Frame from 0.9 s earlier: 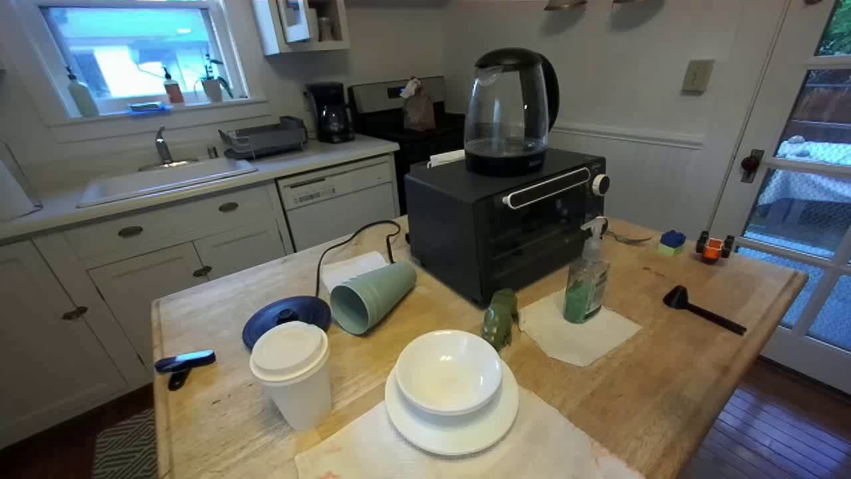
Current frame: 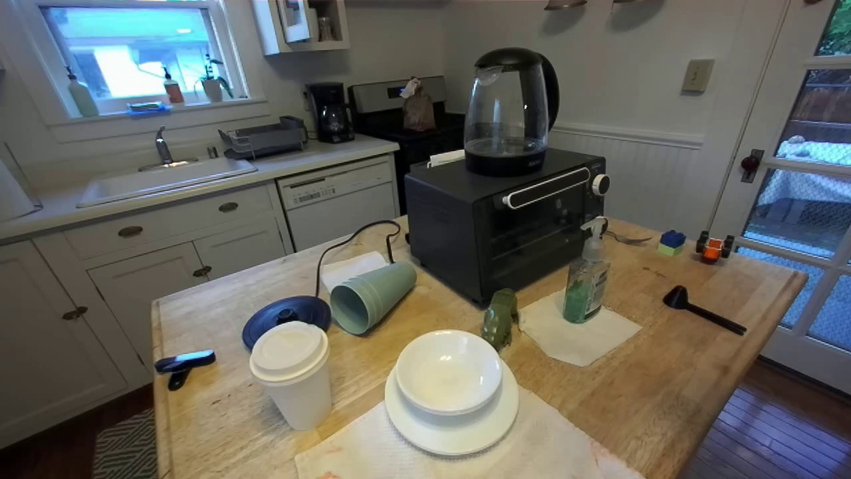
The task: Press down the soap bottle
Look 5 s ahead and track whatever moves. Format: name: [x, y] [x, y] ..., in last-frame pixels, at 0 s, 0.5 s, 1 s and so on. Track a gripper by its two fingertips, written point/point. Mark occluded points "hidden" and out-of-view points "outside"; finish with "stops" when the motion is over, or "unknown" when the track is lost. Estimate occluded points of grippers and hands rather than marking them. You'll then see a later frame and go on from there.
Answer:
gripper: outside [832, 47]/[833, 65] [736, 203]/[663, 237] [738, 237]/[656, 267] [700, 286]/[608, 296] [675, 293]/[591, 285] [667, 247]/[597, 233] [637, 229]/[608, 220] [610, 215]/[609, 215] [600, 213]/[600, 213] [594, 222]/[594, 222]

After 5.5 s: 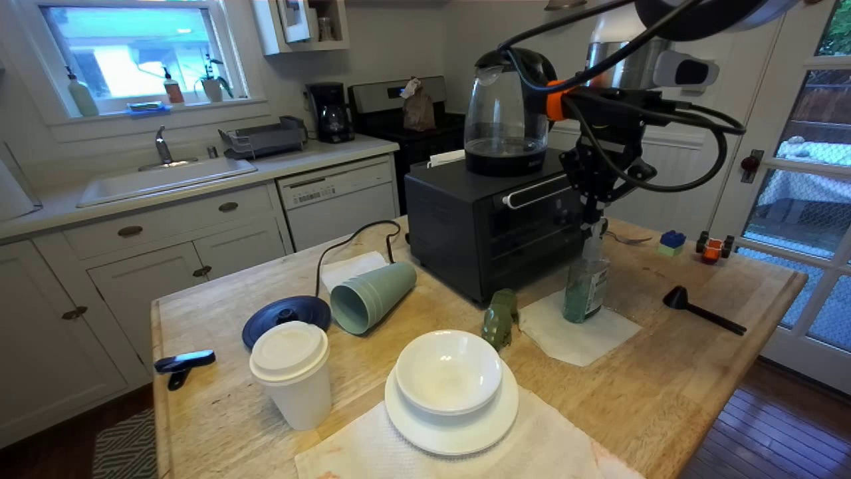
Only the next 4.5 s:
gripper: [591, 222]/[591, 222] [592, 224]/[591, 224] [594, 226]/[593, 226] [595, 227]/[595, 227] [595, 227]/[595, 227] [595, 225]/[594, 225] [593, 217]/[592, 217] [602, 201]/[575, 193] [624, 167]/[561, 158] [635, 150]/[570, 147]

